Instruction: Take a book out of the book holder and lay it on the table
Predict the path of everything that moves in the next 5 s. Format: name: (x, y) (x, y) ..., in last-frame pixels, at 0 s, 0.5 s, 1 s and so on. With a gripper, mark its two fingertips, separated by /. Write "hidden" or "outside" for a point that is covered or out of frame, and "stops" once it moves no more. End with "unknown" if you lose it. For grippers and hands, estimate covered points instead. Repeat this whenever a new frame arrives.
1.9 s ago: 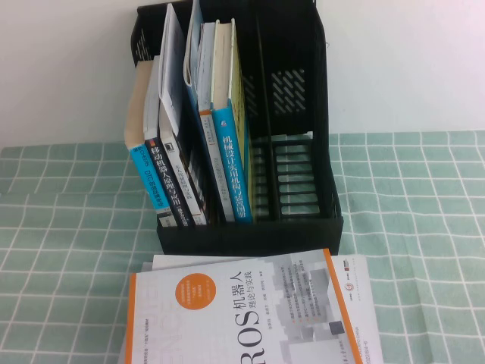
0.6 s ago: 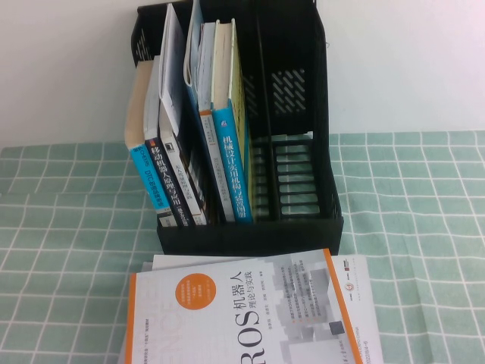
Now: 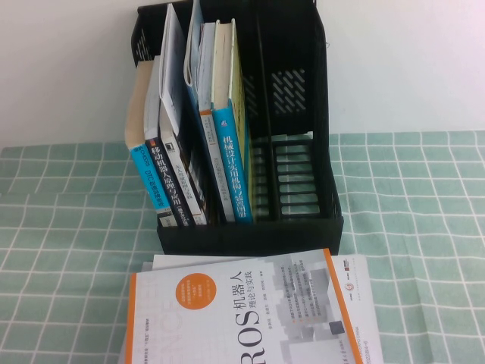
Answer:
robot's left gripper: outside outside outside outside outside outside (26, 205)/(26, 205) (233, 158)/(233, 158) (266, 85)/(266, 85) (235, 42)/(235, 42) (227, 50)/(227, 50)
robot's right gripper: outside outside outside outside outside outside outside outside outside (425, 162)/(425, 162) (292, 127)/(301, 114)

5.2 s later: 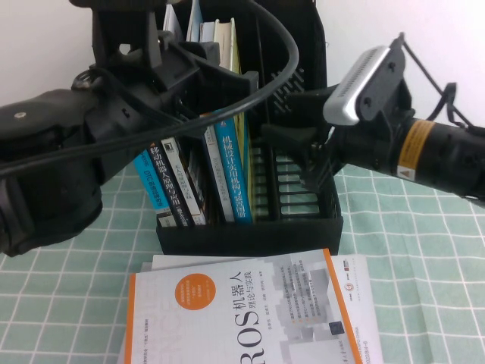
yellow book with blue spine: (233, 125) (233, 125) (232, 125) (238, 124) (249, 121) (257, 119) (266, 105) (295, 80) (359, 56) (288, 191) (265, 225)
robot's left gripper: (226, 51)/(226, 51) (225, 51)/(225, 51) (225, 51)/(225, 51) (233, 51)/(233, 51) (240, 52)/(240, 52) (247, 52)/(247, 52) outside outside outside outside outside
robot's right gripper: (265, 131)/(286, 104) (227, 150)/(250, 123) (212, 155)/(237, 133) (223, 156)/(241, 137) (251, 158)/(271, 145) (251, 155)/(270, 142) (269, 105)/(290, 91) (292, 2)/outside outside (259, 176)/(260, 144) (234, 199)/(234, 177)

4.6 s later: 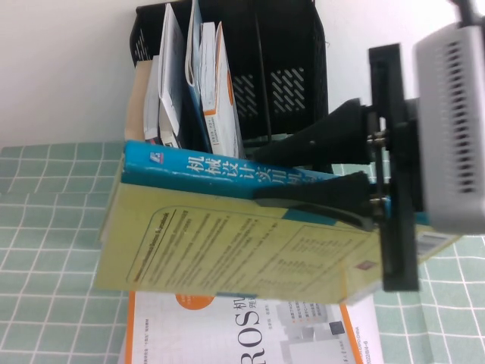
yellow book with blue spine: (267, 226) (265, 225) (263, 224) (261, 224) (257, 266) (262, 312) stops
robot's left gripper: outside outside outside outside outside outside outside outside outside (11, 283)/(11, 283) outside
robot's right gripper: (251, 183)/(251, 153) (233, 197)/(233, 176) (225, 204)/(224, 184) (209, 218)/(206, 198) (200, 244)/(197, 211) (183, 166)/(185, 127) outside outside outside outside outside

